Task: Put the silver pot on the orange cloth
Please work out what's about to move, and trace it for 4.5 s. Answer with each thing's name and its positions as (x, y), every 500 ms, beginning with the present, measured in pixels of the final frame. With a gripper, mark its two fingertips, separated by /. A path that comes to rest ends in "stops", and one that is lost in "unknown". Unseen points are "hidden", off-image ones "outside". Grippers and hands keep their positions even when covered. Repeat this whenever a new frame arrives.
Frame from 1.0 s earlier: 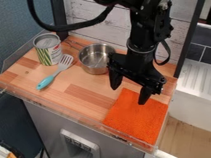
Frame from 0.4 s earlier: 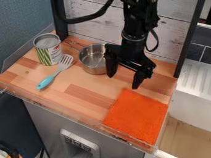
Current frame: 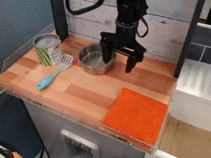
silver pot: (97, 58) (97, 58) (99, 54) (124, 66) (137, 88) (139, 105) (129, 104) (123, 104) (129, 105) (133, 109)
black robot gripper: (106, 63)/(128, 72) (106, 65)/(119, 72) (111, 63)/(118, 66) (140, 81)/(144, 83) (152, 107)/(157, 110) (154, 126)/(159, 129) (145, 124)/(150, 127) (139, 122)/(144, 125) (144, 120)/(150, 122) (130, 104)/(153, 118)

